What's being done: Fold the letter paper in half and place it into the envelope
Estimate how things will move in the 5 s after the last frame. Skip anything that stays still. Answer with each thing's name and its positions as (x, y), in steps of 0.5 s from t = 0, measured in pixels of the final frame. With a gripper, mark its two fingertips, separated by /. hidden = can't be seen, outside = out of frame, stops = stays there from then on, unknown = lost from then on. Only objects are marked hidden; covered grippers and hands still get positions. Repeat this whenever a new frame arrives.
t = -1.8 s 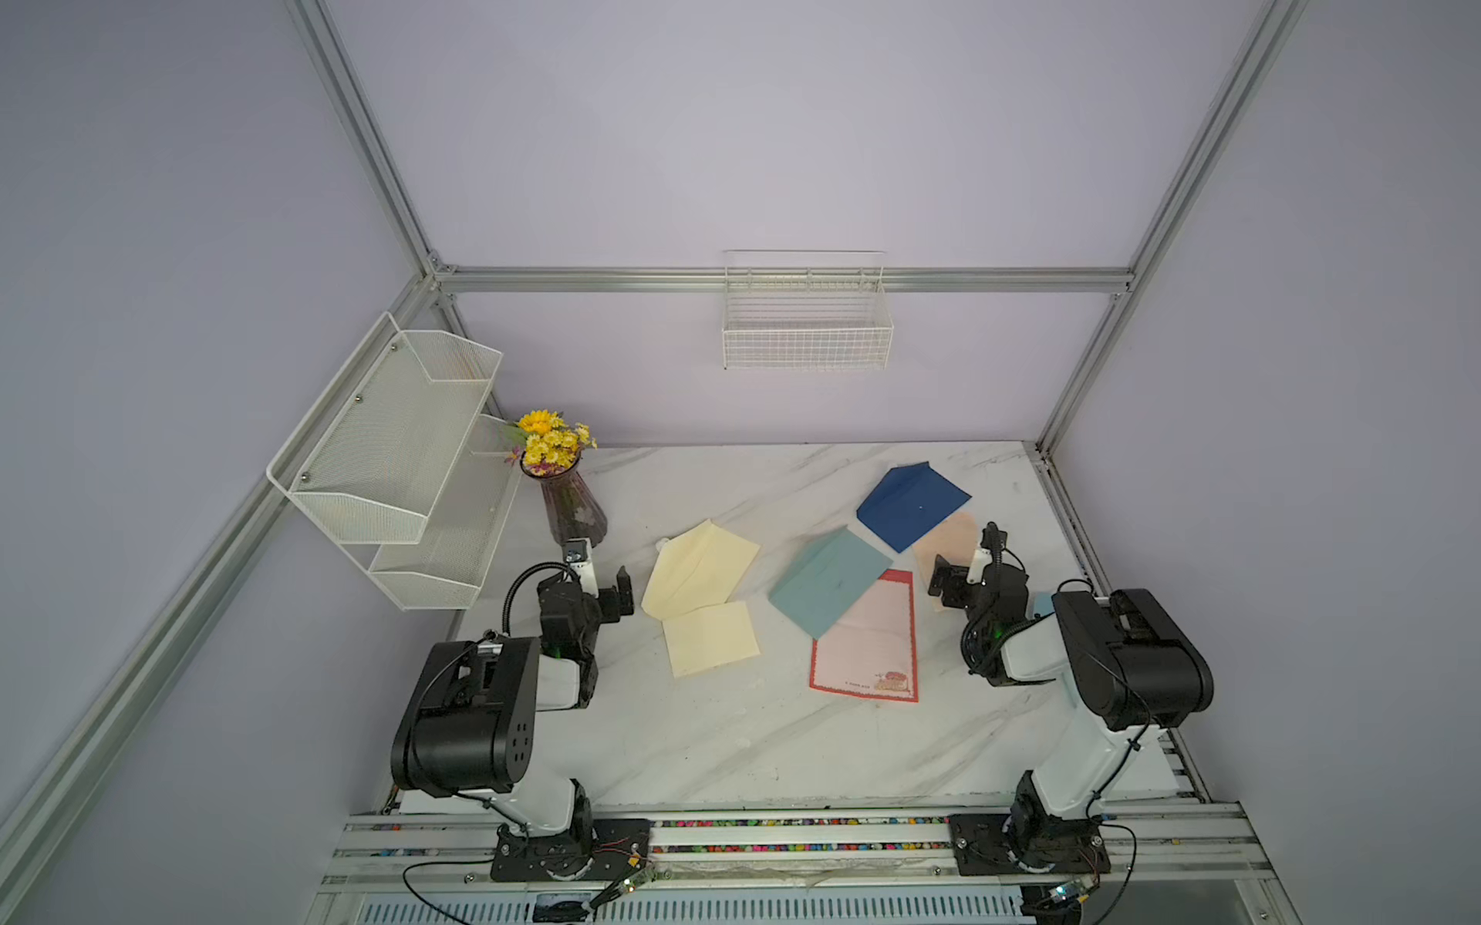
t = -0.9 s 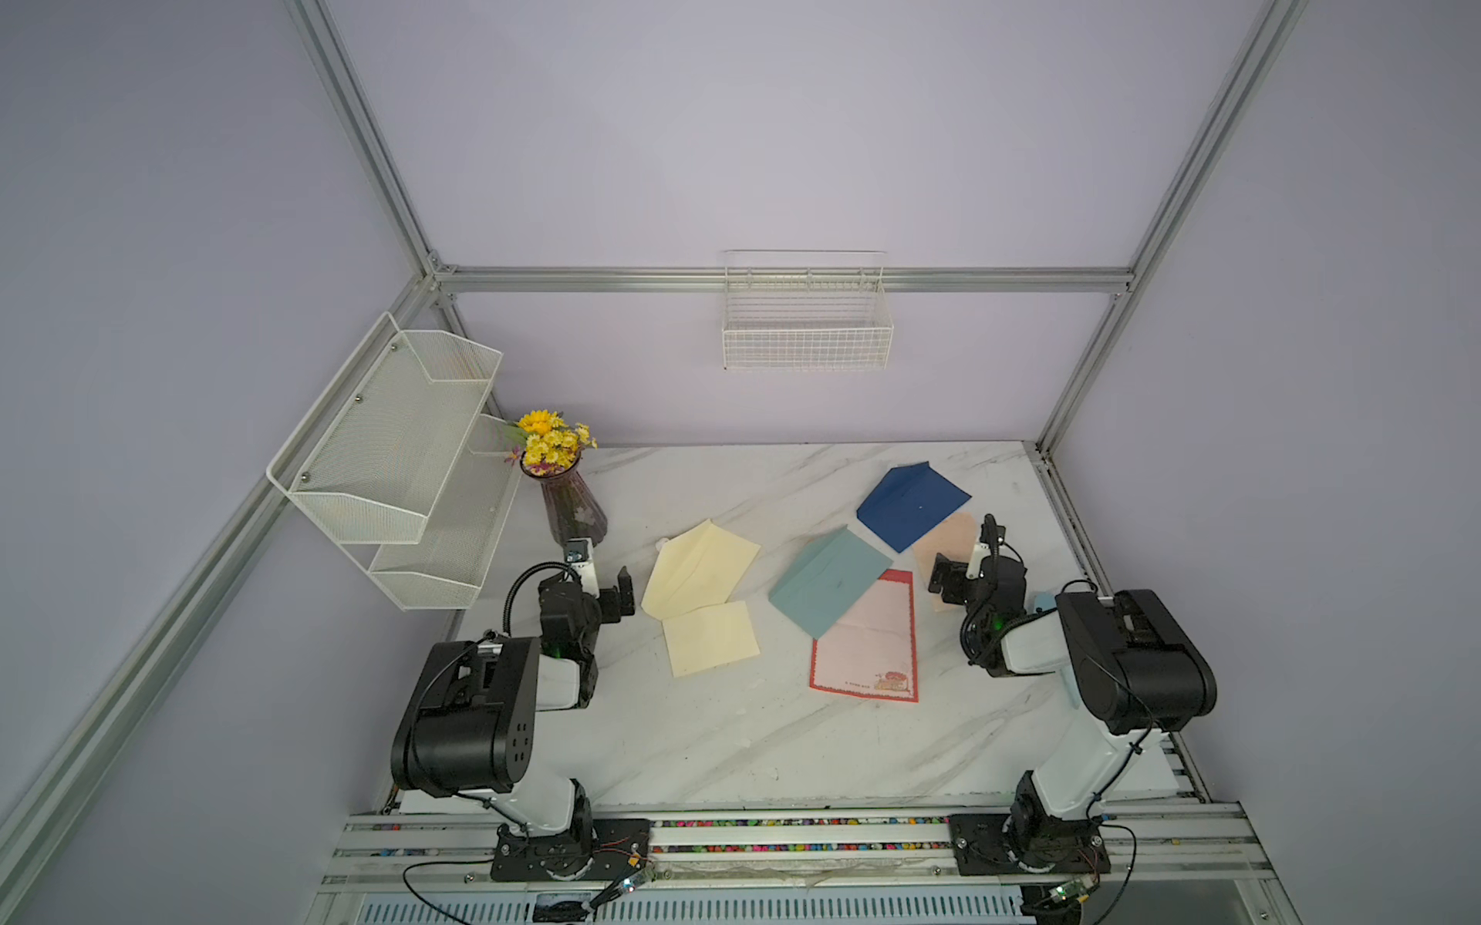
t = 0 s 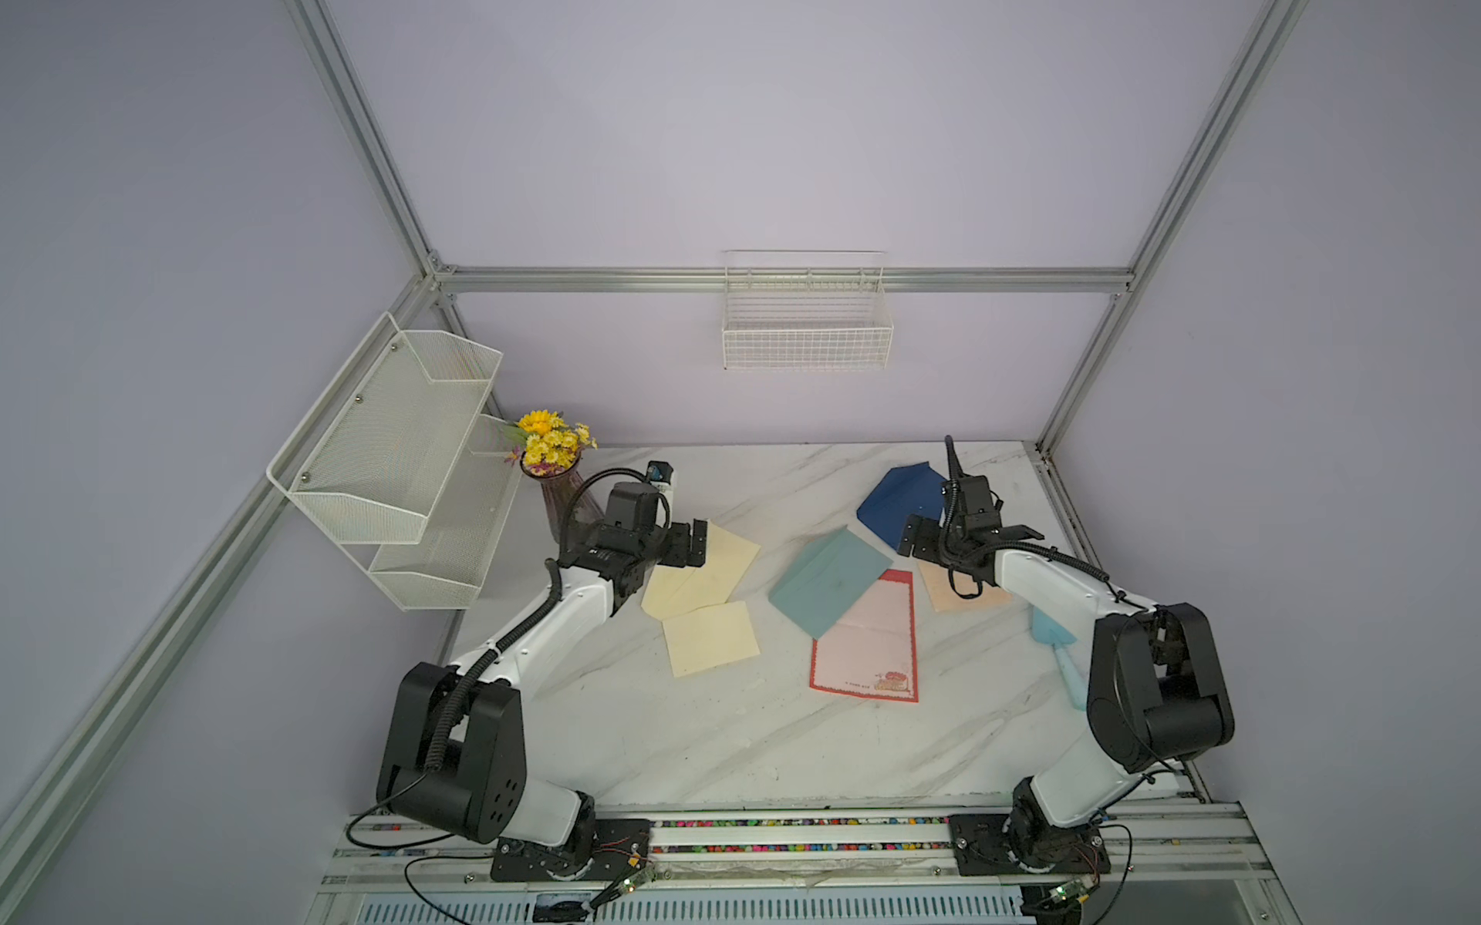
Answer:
teal envelope: (828, 580) (828, 580) (828, 580) (820, 556) (759, 541) stops
red-bordered letter paper: (865, 634) (865, 634) (865, 634) (867, 630) (868, 629) (868, 629) (868, 629) (866, 629) (864, 627) (855, 639) (844, 661)
robot's left gripper: (651, 524)/(705, 531) (746, 547)/(797, 562) (786, 564)/(816, 575) (802, 550)/(803, 550) (729, 521)/(759, 522) (794, 550)/(842, 562) (826, 573)/(848, 579) (836, 583)/(845, 586) (837, 584)/(846, 587) (829, 596)/(837, 598) (794, 634)/(802, 637)
robot's right gripper: (905, 536)/(956, 551) (900, 575)/(954, 595) (907, 588)/(962, 610) (903, 607)/(958, 631) (896, 624)/(948, 652) (896, 653)/(946, 688) (892, 660)/(937, 699) (884, 655)/(927, 694) (879, 638)/(911, 670) (894, 653)/(897, 656) (892, 664)/(893, 665)

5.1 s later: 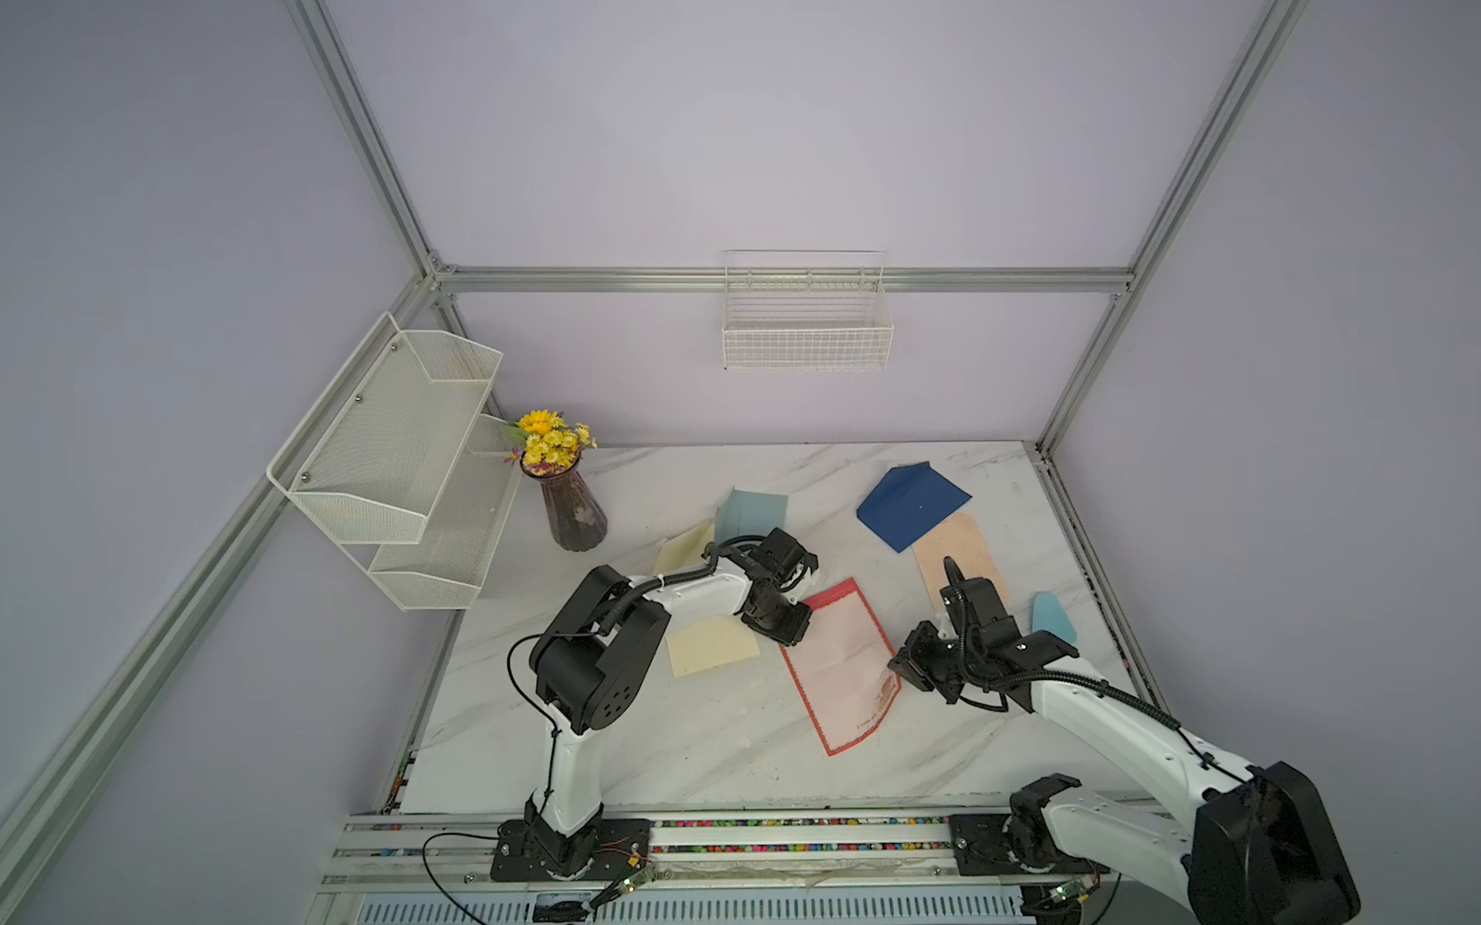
red-bordered letter paper: (842, 664) (836, 651) (831, 634) (835, 638) (854, 661) (852, 664) (854, 664) (850, 655) (845, 647) (838, 645) (828, 643)
robot's left gripper: (794, 636)/(802, 639) (796, 639)/(803, 642) (797, 641)/(805, 645) (797, 643)/(805, 646) (794, 640)/(802, 642) (794, 640)/(802, 642) (797, 640)/(805, 642) (801, 639)/(809, 640) (807, 641)/(807, 641) (815, 660)/(816, 660) (815, 664)/(815, 664)
robot's right gripper: (890, 665)/(891, 666) (853, 619)/(872, 645) (832, 578)/(855, 610) (862, 590)/(895, 625) (905, 638)/(948, 673) (935, 688)/(986, 715) (933, 703)/(984, 728) (885, 665)/(925, 697) (889, 643)/(890, 645) (872, 624)/(873, 625) (842, 605)/(843, 606)

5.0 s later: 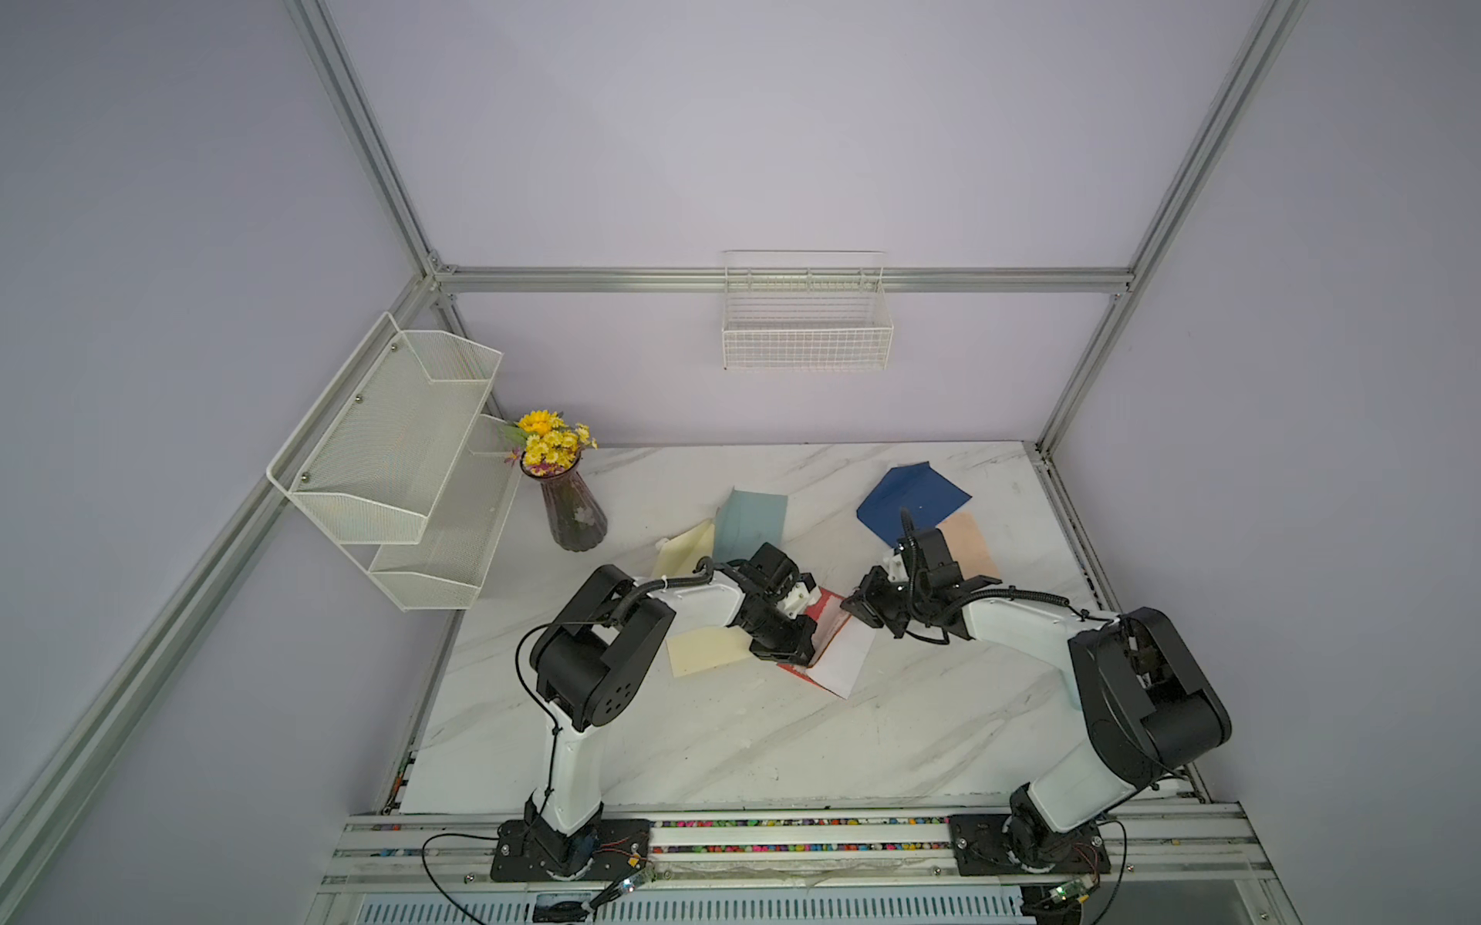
robot's left gripper: (815, 664)/(815, 664) (790, 653)/(801, 656) (773, 626)/(791, 630) (804, 615)/(813, 616) (813, 608)/(820, 609) (821, 609)/(824, 610) (822, 610)/(824, 611) (808, 621)/(817, 622) (792, 650)/(798, 651) (807, 655)/(808, 655) (810, 657)/(811, 657)
robot's right gripper: (842, 605)/(843, 606) (827, 599)/(834, 608) (810, 575)/(837, 608) (826, 561)/(858, 594) (852, 617)/(892, 650) (846, 629)/(885, 661) (838, 621)/(870, 649) (862, 651)/(863, 652) (862, 655)/(863, 656) (861, 655)/(862, 656) (849, 638)/(860, 648)

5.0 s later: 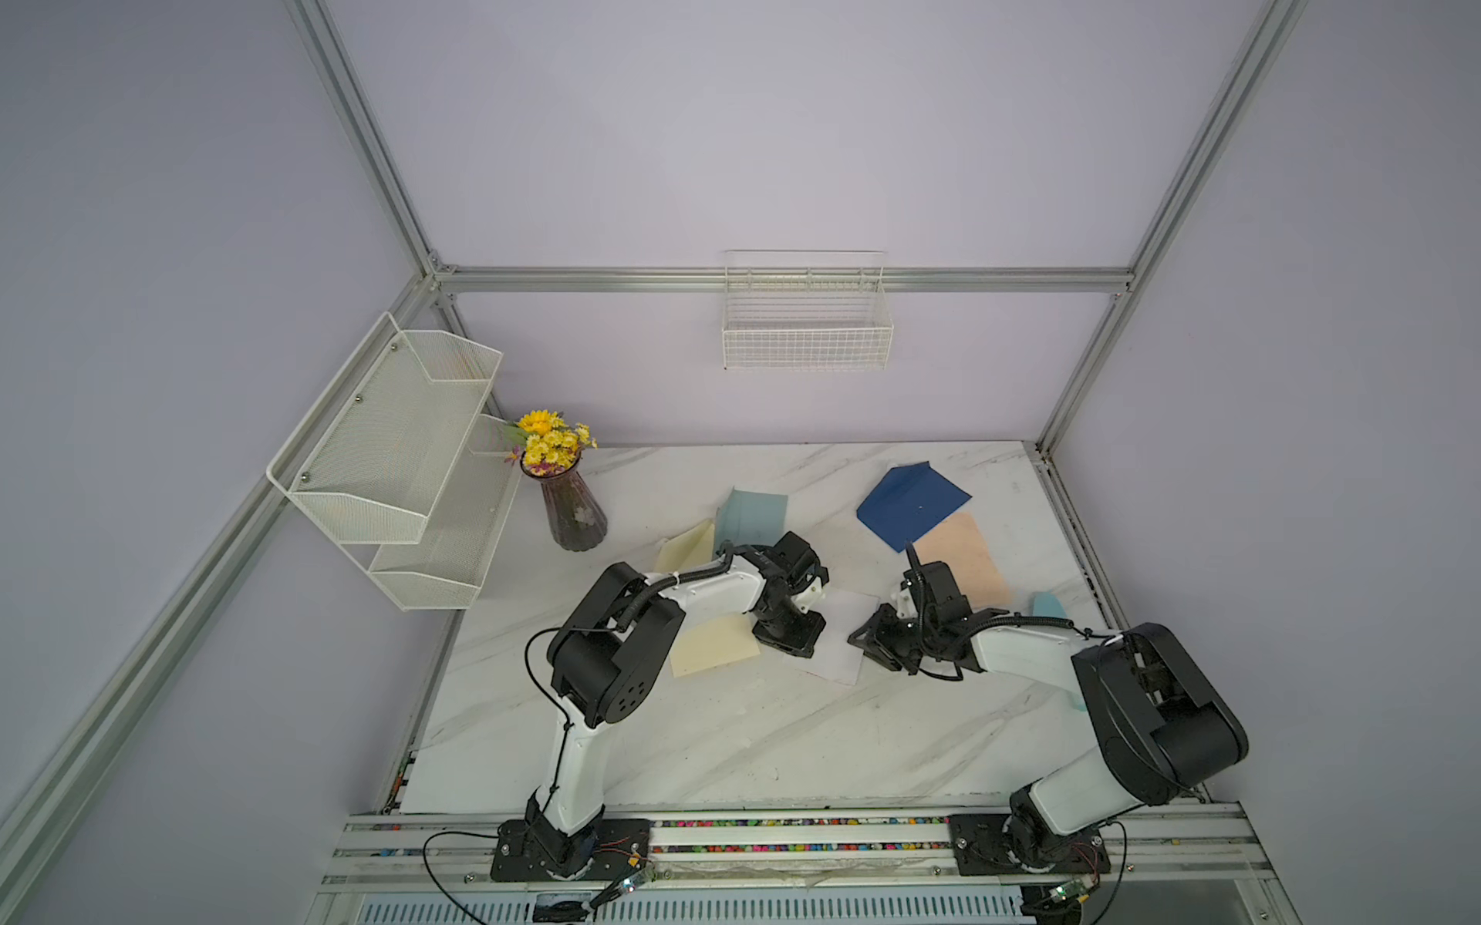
red-bordered letter paper: (831, 634) (821, 627) (817, 625) (819, 620) (824, 596) (829, 571) (830, 565) (833, 562) (833, 562) (829, 562) (821, 565)
robot's left gripper: (810, 656)/(810, 657) (813, 659)/(814, 659) (815, 656)/(816, 656) (815, 655)/(816, 655) (776, 615)/(821, 611) (799, 603)/(835, 570) (816, 584)/(832, 563) (806, 581)/(824, 561) (799, 572)/(819, 553) (802, 555)/(821, 537) (815, 560)/(820, 556)
robot's right gripper: (850, 640)/(861, 650) (851, 616)/(859, 625) (844, 631)/(851, 639) (851, 647)/(852, 648) (855, 601)/(856, 603) (849, 583)/(850, 584) (849, 574)/(849, 576) (852, 578)/(852, 579) (851, 579)/(852, 581) (846, 585)/(847, 587) (839, 579)/(840, 580)

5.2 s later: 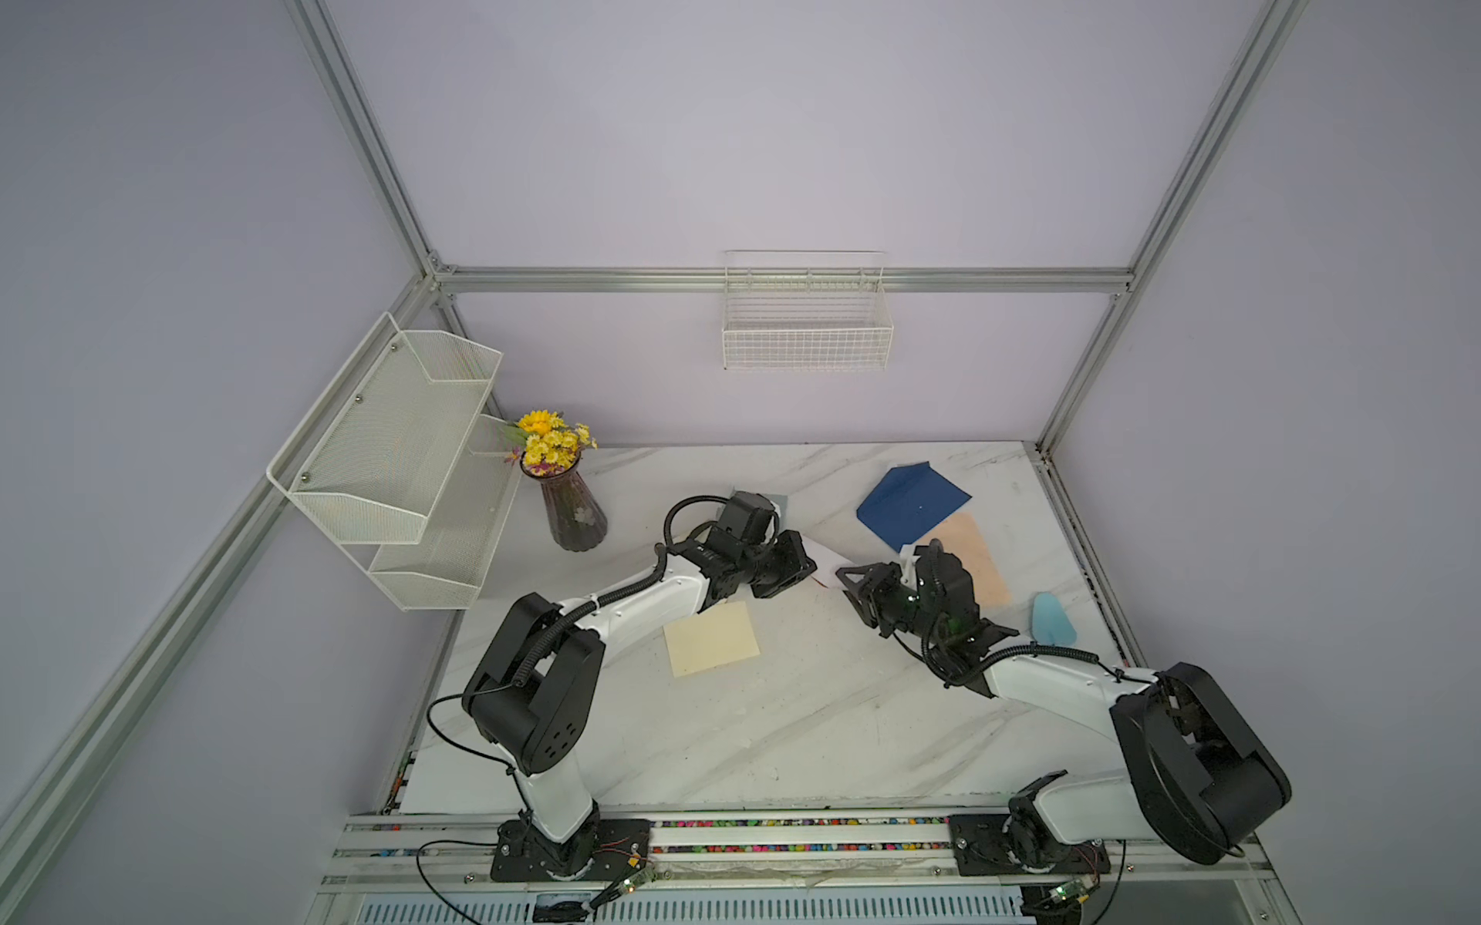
red-bordered letter paper: (817, 567) (819, 592) (818, 600) (816, 597) (811, 591) (811, 592) (807, 596) (798, 596) (792, 578) (794, 561) (795, 547)
robot's left gripper: (815, 567)/(816, 566) (814, 597)/(814, 597) (801, 608)/(802, 608) (784, 614)/(813, 605) (783, 597)/(806, 577) (791, 578)/(791, 578) (783, 591)/(783, 590) (761, 599)/(795, 588) (733, 598)/(763, 559) (736, 587)/(762, 541) (759, 576)/(778, 531)
robot's right gripper: (838, 572)/(843, 587) (837, 572)/(843, 592) (842, 581)/(846, 591) (837, 574)/(838, 575) (833, 563)/(833, 565) (834, 559)/(836, 565) (826, 565)/(829, 574) (822, 562)/(822, 564) (820, 543)/(820, 545) (825, 523)/(825, 524) (832, 515)/(832, 516)

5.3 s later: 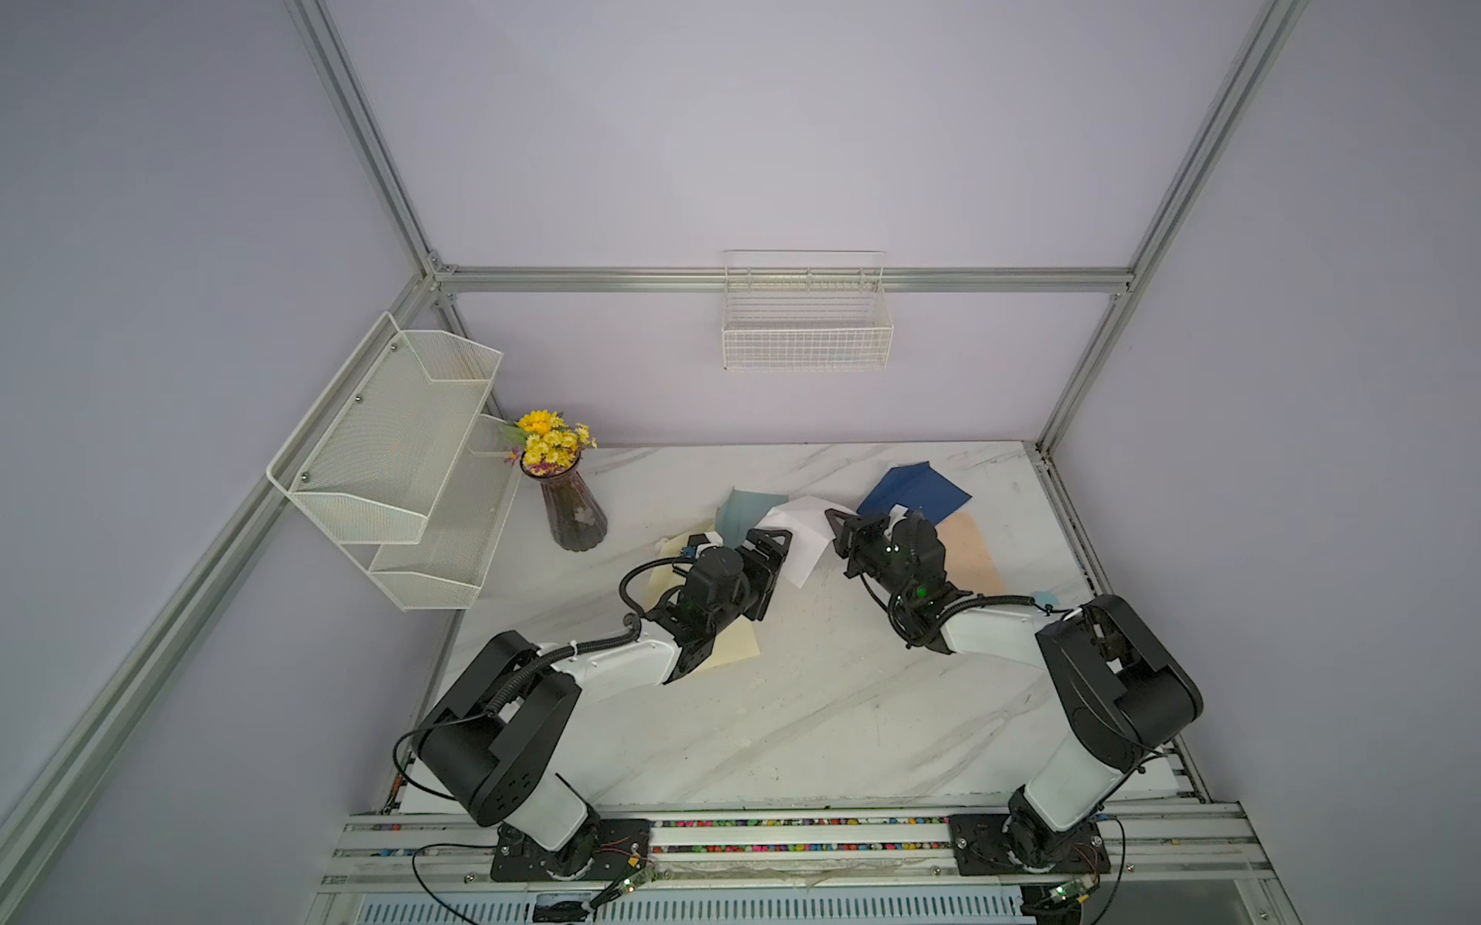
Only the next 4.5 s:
red-bordered letter paper: (796, 539) (789, 542) (787, 546) (791, 560) (793, 568) (794, 573) (780, 570) (763, 574) (772, 579) (782, 576)
robot's left gripper: (773, 578)/(788, 533) (781, 566)/(790, 526) (789, 547)/(790, 546) (795, 551)/(795, 550) (791, 562)/(792, 562) (785, 571)/(785, 570) (773, 567)/(774, 566) (765, 571)/(765, 571) (778, 582)/(778, 581) (796, 576)/(796, 576)
robot's right gripper: (828, 512)/(827, 514) (825, 517)/(825, 518) (824, 509)/(822, 534) (827, 536)/(827, 543) (825, 538)/(830, 564) (830, 552)/(831, 556) (841, 559)/(841, 560) (843, 541)/(859, 584) (830, 550)/(854, 587) (795, 555)/(819, 589)

